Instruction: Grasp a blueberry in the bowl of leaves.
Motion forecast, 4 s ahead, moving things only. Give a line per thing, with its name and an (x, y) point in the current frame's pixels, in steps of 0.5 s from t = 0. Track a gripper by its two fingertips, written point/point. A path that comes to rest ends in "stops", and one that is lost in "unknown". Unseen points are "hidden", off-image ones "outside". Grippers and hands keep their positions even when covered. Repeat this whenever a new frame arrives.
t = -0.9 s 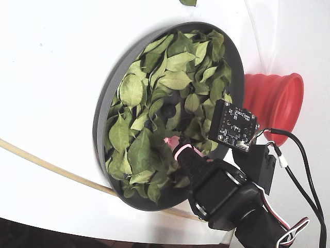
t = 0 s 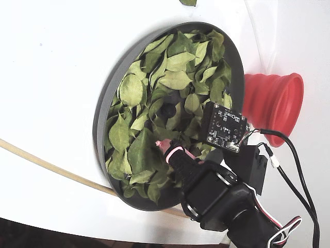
black gripper with pink fingertips: (158, 143)/(166, 143) (158, 134)/(166, 135) (158, 125)/(166, 125) (159, 112)/(167, 113) (157, 105)/(165, 107) (155, 99)/(163, 102) (155, 98)/(163, 100) (156, 98)/(163, 100) (158, 100)/(165, 101)

